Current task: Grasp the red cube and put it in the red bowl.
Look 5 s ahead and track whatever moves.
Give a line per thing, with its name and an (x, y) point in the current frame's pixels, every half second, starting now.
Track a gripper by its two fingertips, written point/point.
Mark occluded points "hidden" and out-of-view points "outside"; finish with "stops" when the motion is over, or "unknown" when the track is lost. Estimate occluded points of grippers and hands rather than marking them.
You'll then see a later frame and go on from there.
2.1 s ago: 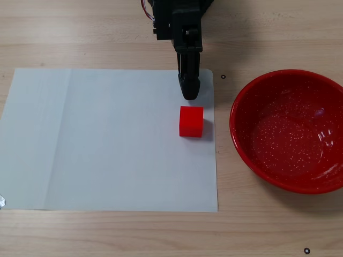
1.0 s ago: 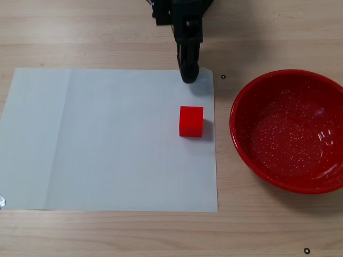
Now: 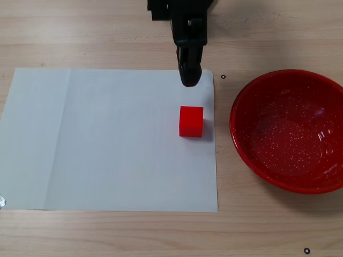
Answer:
red cube: (191, 122) (191, 122) (191, 122) (191, 122) (191, 122) (191, 122) (191, 122) (192, 121) (192, 107) (233, 94) (288, 85)
black gripper: (190, 85)/(190, 81) (192, 107)/(191, 88) (194, 128)/(193, 94) (196, 146)/(193, 99) (196, 157)/(193, 104) (195, 159)/(193, 105) (191, 154)/(191, 105) (190, 143)/(190, 107) (189, 125)/(189, 94) (237, 111)/(227, 78) (298, 103)/(276, 71)

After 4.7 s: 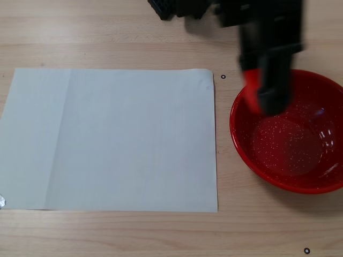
red cube: (261, 90) (305, 82) (296, 100) (284, 140) (282, 151) stops
black gripper: (270, 107)/(252, 72) (317, 100)/(293, 70) (306, 118)/(284, 86) (314, 128)/(285, 93) (298, 105)/(285, 91) (245, 100)/(241, 93) (206, 101)/(205, 97) (199, 104)/(198, 101) (193, 104)/(193, 100) (189, 102)/(189, 99) (190, 98)/(190, 95)

